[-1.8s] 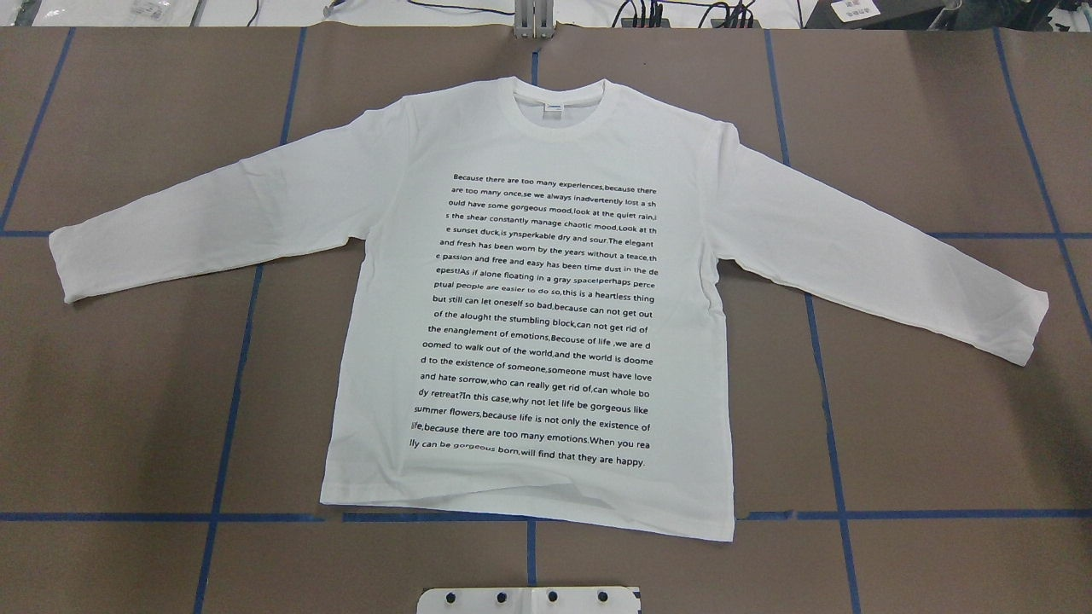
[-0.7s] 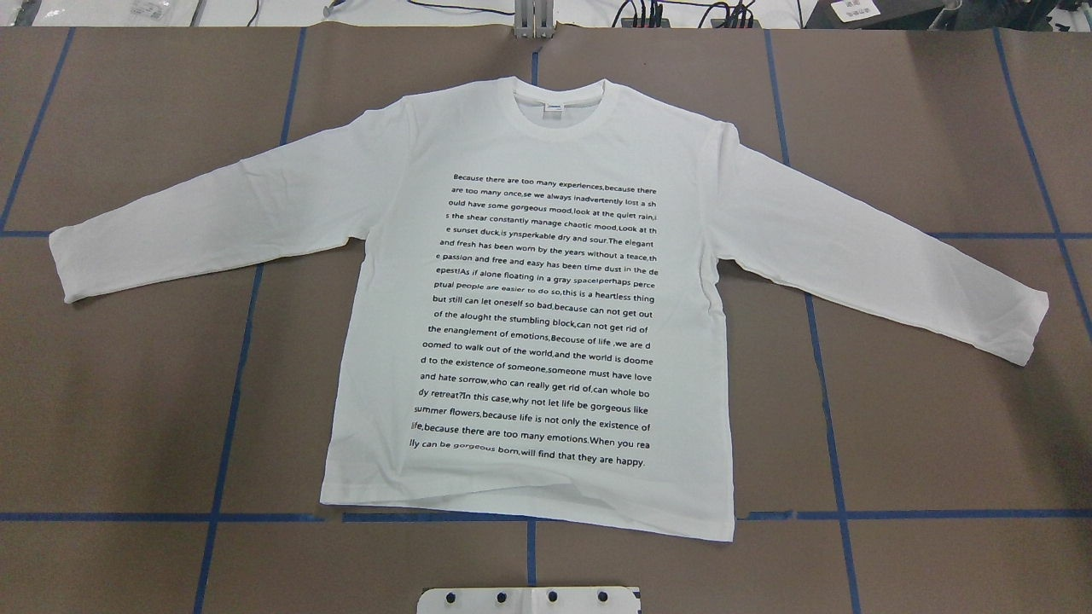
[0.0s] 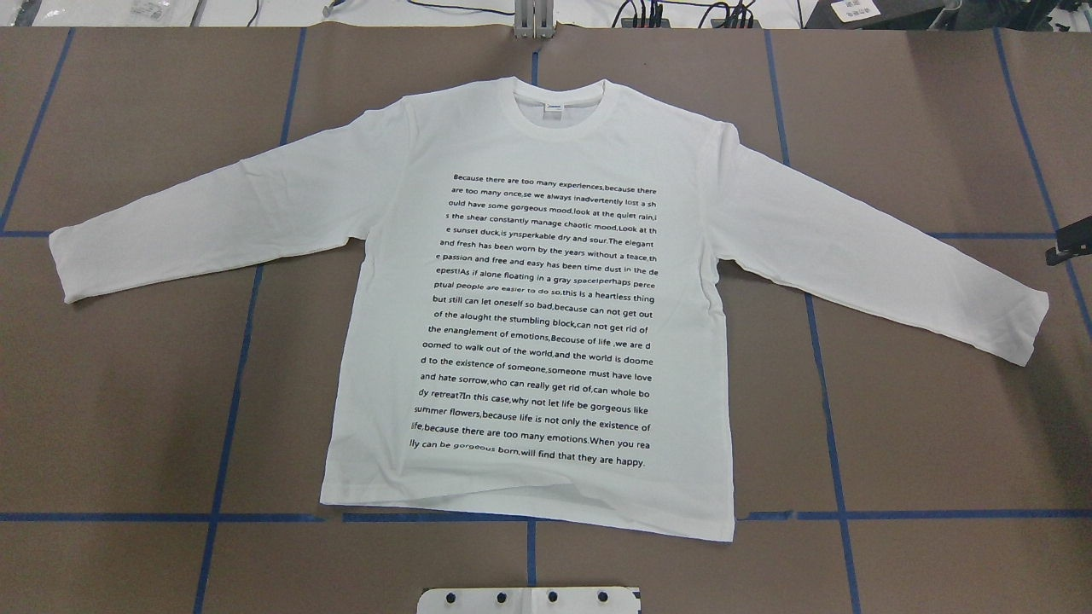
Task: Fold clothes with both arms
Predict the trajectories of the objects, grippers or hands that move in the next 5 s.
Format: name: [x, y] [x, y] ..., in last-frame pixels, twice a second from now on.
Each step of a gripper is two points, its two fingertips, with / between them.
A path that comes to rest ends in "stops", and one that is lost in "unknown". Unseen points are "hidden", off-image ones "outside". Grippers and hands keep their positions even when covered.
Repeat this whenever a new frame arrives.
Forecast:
white long-sleeved printed shirt: [539, 297] [539, 297] [539, 297] [539, 297] [539, 297] [536, 297] [526, 297] [513, 298] [505, 298] stops
robot's right gripper: [1055, 259]/outside [1028, 276]/[1084, 289] [1020, 285]/[1073, 297] [1022, 290]/[1060, 298] [1034, 294]/[1036, 294] [990, 264]/[991, 264] [809, 183]/[810, 184] [586, 129]/[587, 130] [438, 188]/[439, 189] [409, 207]/[411, 207] [395, 211]/[410, 218]

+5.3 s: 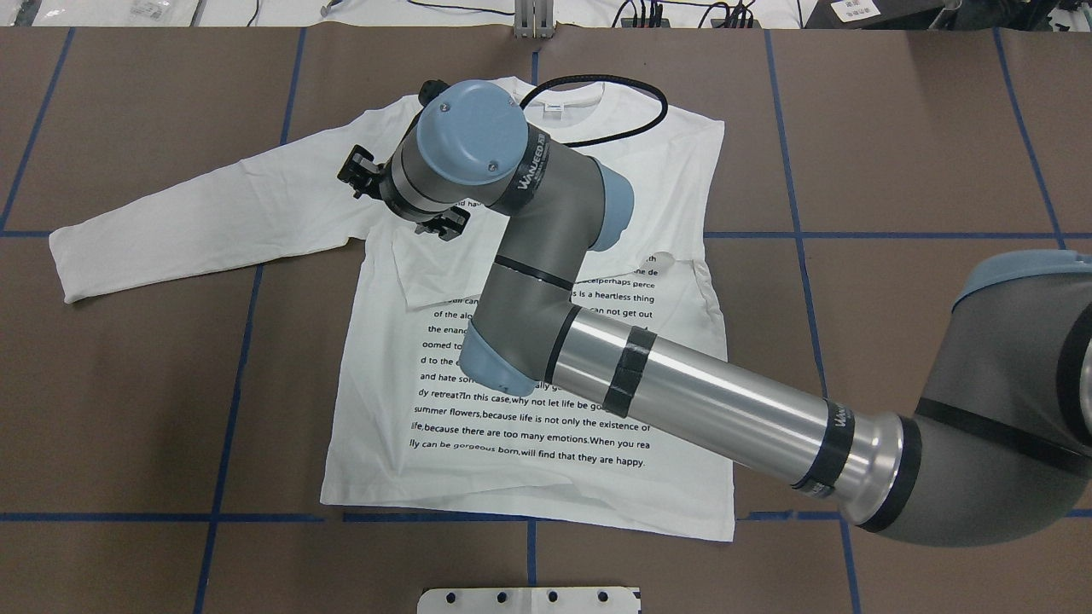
white long-sleeved printed shirt: [503, 298] [503, 298] [503, 298] [503, 298] [503, 298] [503, 298] [503, 298] [503, 298] [506, 299] [521, 303] [529, 307]
robot's left gripper: outside outside/[5, 200] [21, 214]/[66, 219] [33, 226]/[72, 230] [33, 234]/[68, 237] [43, 240]/[73, 243] [55, 244]/[62, 244] [70, 229]/[71, 229] [138, 191]/[138, 191] [339, 178]/[340, 178] [554, 192]/[554, 192]
robot's right gripper: [369, 195]/[419, 224] [496, 150]/[550, 192] [640, 138]/[689, 182] [666, 147]/[715, 189] [666, 150]/[715, 191] [662, 154]/[712, 195] [662, 154]/[712, 195] [663, 153]/[712, 194] [689, 150]/[738, 192] [751, 164]/[801, 201] [815, 177]/[867, 208]

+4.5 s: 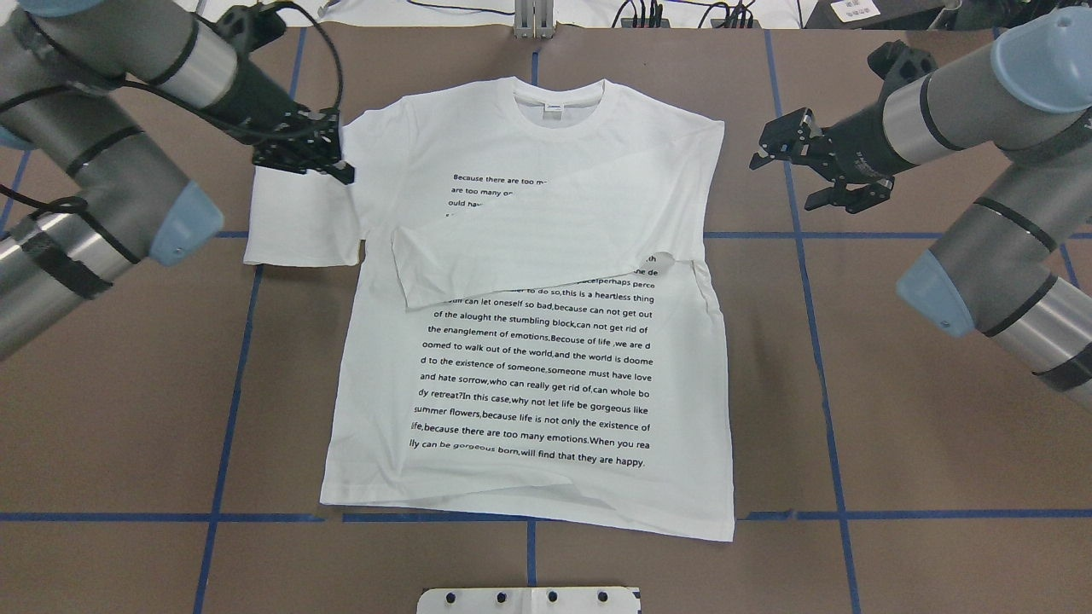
white long-sleeved printed shirt: [522, 304] [530, 307] [537, 310] stops
robot's left gripper: [349, 178]/[349, 178] [560, 194]/[561, 193] [653, 234]/[654, 234] [691, 269]/[692, 269] [708, 259]/[711, 259] [697, 254]/[728, 247] [587, 261]/[634, 253] [474, 256]/[520, 254] [460, 254]/[506, 252] stops
robot's right gripper: [753, 164]/[803, 202] [818, 177]/[870, 208] [854, 181]/[908, 208] [859, 182]/[913, 209] [862, 184]/[915, 211] [852, 186]/[906, 214] [760, 265]/[812, 301] [690, 408]/[743, 453] [696, 475]/[740, 528] [703, 492]/[742, 543] [702, 508]/[739, 554]

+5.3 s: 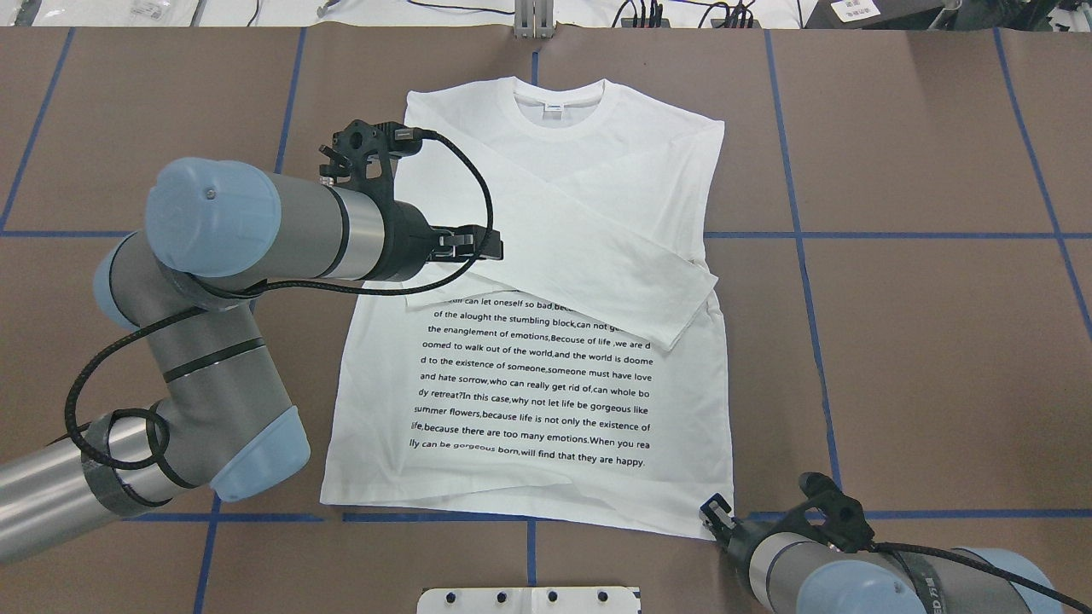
white long-sleeved printed shirt: [543, 314] [543, 314] [550, 319] [553, 321] [553, 321] [553, 321] [553, 321] [553, 323] [552, 343] [546, 349] [544, 304]
robot's left gripper: [454, 253]/[500, 250] [448, 256]/[495, 252] [377, 356]/[422, 342] [332, 467]/[376, 448] [328, 515]/[371, 498] [333, 532]/[369, 519] [347, 524]/[357, 520] [352, 517]/[353, 516] [360, 596]/[361, 596] [362, 589]/[363, 588] [373, 415]/[374, 415]
robot's right gripper: [708, 518]/[730, 545] [719, 530]/[720, 532] [747, 534]/[748, 535] [755, 531]/[756, 532] [755, 529]/[756, 530] [755, 528]/[756, 529] [755, 523]/[756, 524] [756, 520]/[756, 521] [755, 530]/[756, 531] [756, 502]/[756, 503] [737, 364]/[738, 365]

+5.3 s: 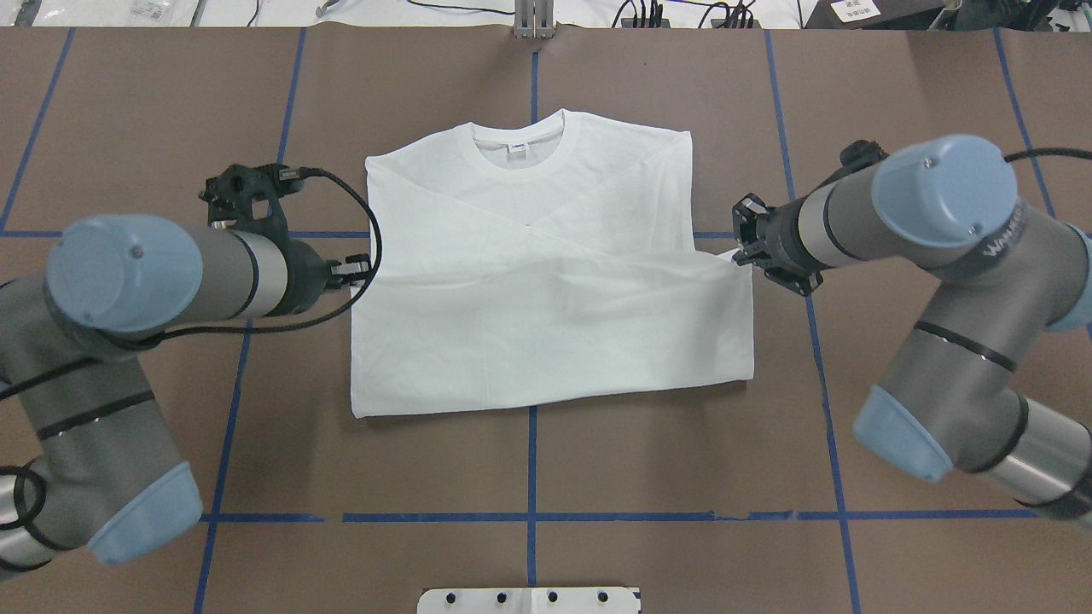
white long-sleeved printed shirt: [543, 273] [543, 253] [540, 232] [536, 220] [534, 218] [533, 218] [532, 218] [532, 218] [532, 218] [531, 218] [542, 227]
robot's left gripper: [358, 281]/[359, 281] [365, 179]/[365, 179] [356, 143]/[357, 143] [348, 124]/[348, 124] [349, 126]/[350, 126] [343, 127]/[355, 124] [337, 127]/[361, 121] stops
robot's right gripper: [739, 260]/[740, 261] [711, 159]/[712, 160] [695, 136]/[696, 137] [709, 125]/[710, 126] [699, 120]/[700, 121] [690, 105]/[705, 123] [695, 155]/[728, 200] [695, 225]/[728, 274] [697, 257]/[730, 302] [705, 278]/[718, 295] [727, 307]/[728, 309]

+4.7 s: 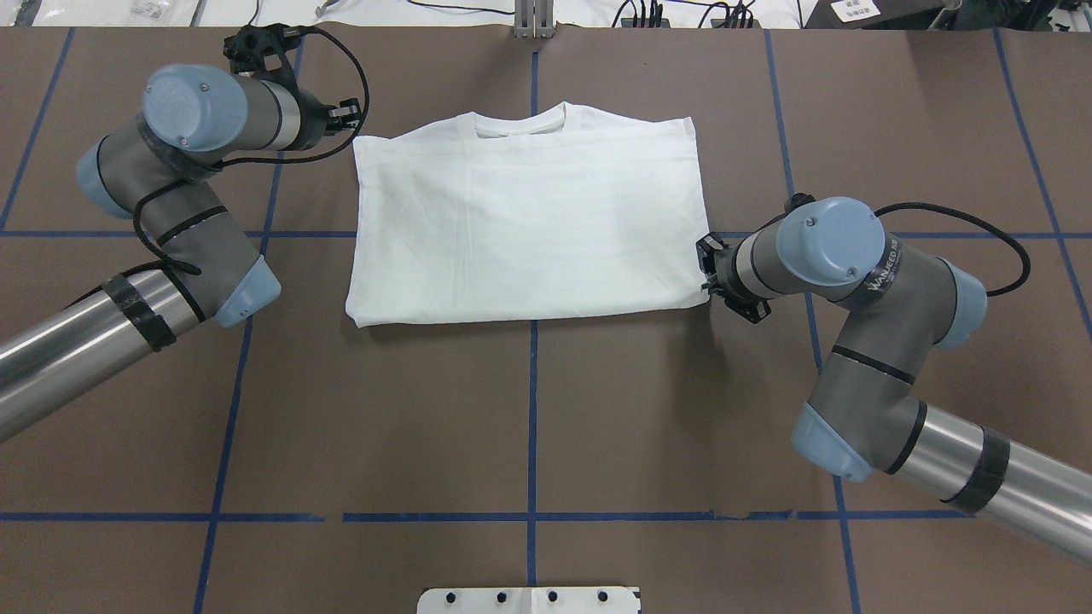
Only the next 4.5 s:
white long-sleeved printed shirt: [531, 218] [556, 248] [621, 353] [641, 388] [642, 389] [634, 385] [613, 372] [590, 354] [555, 300] [545, 287]
robot's left gripper: [334, 129]/[358, 123] [349, 132]/[373, 126] [364, 183]/[390, 173] [381, 279]/[424, 257] [404, 375]/[453, 350] [413, 387]/[457, 366] [420, 351]/[426, 348] [401, 251]/[402, 251] [427, 140]/[427, 140] [437, 115]/[439, 114]
robot's right gripper: [708, 282]/[714, 291] [729, 346]/[730, 348] [746, 537]/[749, 540] [743, 543]/[785, 581] [703, 315]/[753, 374] [712, 263]/[763, 316] [710, 260]/[761, 313] [706, 258]/[757, 312] [692, 272]/[744, 324] [665, 302]/[718, 350]

